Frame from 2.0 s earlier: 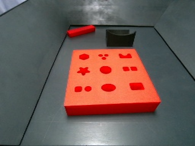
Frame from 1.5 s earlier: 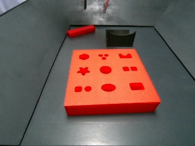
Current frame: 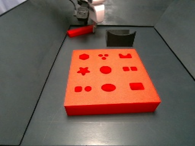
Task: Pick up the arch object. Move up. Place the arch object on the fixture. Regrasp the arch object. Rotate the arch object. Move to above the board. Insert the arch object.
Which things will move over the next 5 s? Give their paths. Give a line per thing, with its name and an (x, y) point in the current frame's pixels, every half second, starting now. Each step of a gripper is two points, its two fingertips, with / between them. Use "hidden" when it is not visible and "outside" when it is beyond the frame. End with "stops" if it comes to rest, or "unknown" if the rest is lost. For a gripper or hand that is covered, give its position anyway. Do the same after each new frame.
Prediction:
red arch block: (81, 31) (81, 31) (81, 31) (81, 31) (80, 30) (81, 31) (82, 29) (81, 22) (81, 16) (80, 9) (80, 1)
gripper: (95, 31)/(87, 25) (90, 32)/(83, 27) (88, 33)/(81, 28) (86, 33)/(80, 28) (85, 32)/(82, 29) (86, 33)/(83, 30) (87, 31)/(84, 28) (86, 24)/(83, 22) (86, 18)/(83, 16) (86, 11)/(83, 10) (85, 2)/(82, 1)

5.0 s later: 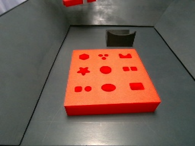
red arch block: (80, 1) (82, 0) (92, 1) (102, 1) (112, 0) (122, 0) (124, 1) (123, 10) (122, 22) (122, 32) (122, 32)
gripper: (85, 2)/(82, 1) outside (101, 1)/(94, 1) (110, 3)/(101, 3) (118, 4)/(109, 4) (125, 4)/(115, 4) (130, 4)/(120, 4) (127, 15)/(118, 16) (126, 31)/(118, 31) (131, 36)/(113, 35) (134, 23)/(115, 23)

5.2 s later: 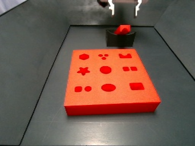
red arch block: (122, 32) (122, 32) (122, 32) (122, 32) (122, 32) (122, 32) (122, 32) (122, 32) (122, 32) (122, 32) (117, 21)
gripper: (135, 18)/(115, 17) (141, 5)/(119, 3) outside outside outside outside outside outside (136, 11)/(115, 10) (133, 26)/(114, 26) (126, 30)/(117, 30)

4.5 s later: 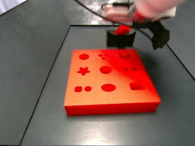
red arch block: (122, 32) (117, 21) (113, 9) hidden hidden hidden (91, 0) (89, 2) (88, 2) stops
gripper: (133, 26)/(114, 26) (126, 30)/(117, 30) (118, 13)/(110, 13) outside outside outside outside outside outside outside outside

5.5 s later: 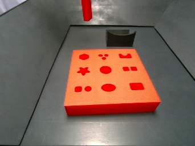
red arch block: (87, 2) (87, 2) (86, 2) (86, 2) (86, 8) (86, 21) (86, 28) stops
gripper: outside outside outside outside outside (82, 13)/(91, 14) (77, 21)/(97, 21) (76, 6)/(97, 6) (75, 2)/(96, 0) (76, 3)/outside (79, 3)/outside

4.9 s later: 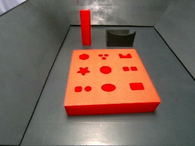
red arch block: (86, 28) (86, 28) (86, 28) (86, 28) (86, 28) (86, 28) (86, 28) (86, 28) (86, 27) (87, 23) (89, 11)
gripper: (78, 3)/outside (81, 4)/outside (85, 4)/outside (89, 4)/outside (92, 3)/outside (95, 3)/(77, 0) (96, 2)/(76, 1) (96, 4)/(75, 4) (96, 19)/(76, 18) (93, 15)/(84, 15) outside

